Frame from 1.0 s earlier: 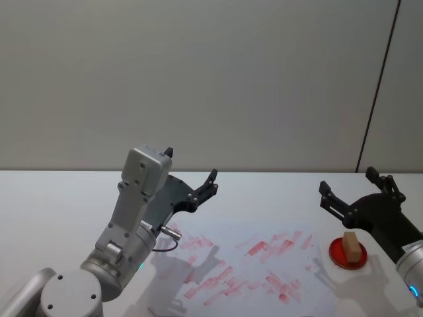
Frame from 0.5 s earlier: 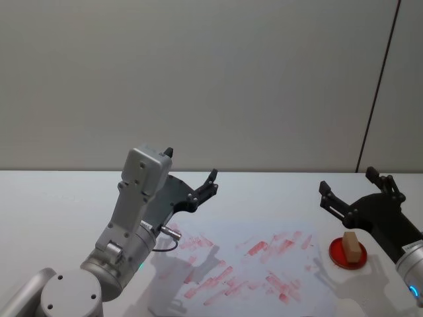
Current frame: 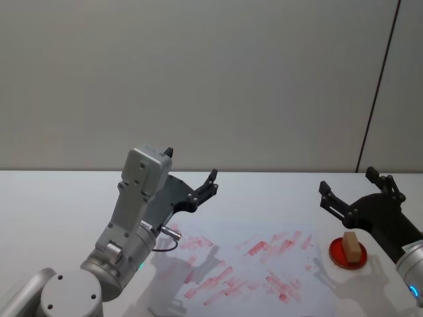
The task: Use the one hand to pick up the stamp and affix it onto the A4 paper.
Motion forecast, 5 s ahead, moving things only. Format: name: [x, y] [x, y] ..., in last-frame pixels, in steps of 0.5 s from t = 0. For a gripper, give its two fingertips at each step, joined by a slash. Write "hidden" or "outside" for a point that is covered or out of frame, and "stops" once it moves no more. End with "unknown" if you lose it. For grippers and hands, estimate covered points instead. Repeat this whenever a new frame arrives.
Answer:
wooden stamp: [352, 248] [352, 248] [352, 248] [352, 248] [352, 248] [352, 248] [352, 248] [352, 248] [352, 248] [349, 242] [344, 228]
robot's right gripper: [325, 186]/[368, 172] [325, 186]/[368, 172] [325, 186]/[368, 172] [327, 192]/[371, 178] [339, 214]/[385, 202] [337, 228]/[382, 219] [335, 240]/[378, 233] [336, 246]/[379, 239] [339, 247]/[374, 241] [349, 246]/[364, 244] [351, 242]/[361, 240]

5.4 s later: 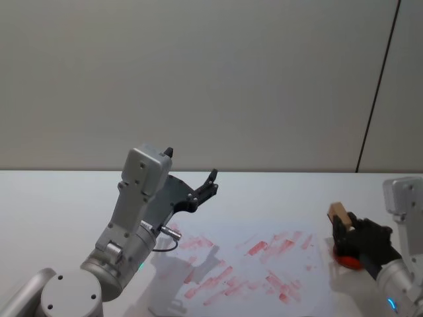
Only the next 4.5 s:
wooden stamp: [340, 217] [311, 230] [283, 244] [281, 266] [275, 249] [283, 221] [327, 224] [355, 229] [356, 237] [357, 244]
robot's right gripper: [337, 219]/[347, 217] [303, 209]/[312, 206] [283, 246]/[291, 241] [280, 277]/[288, 271] [274, 270]/[281, 265] [280, 214]/[288, 210] [329, 217]/[338, 213] [359, 233]/[369, 230] [358, 238]/[367, 235] [351, 241]/[368, 235]

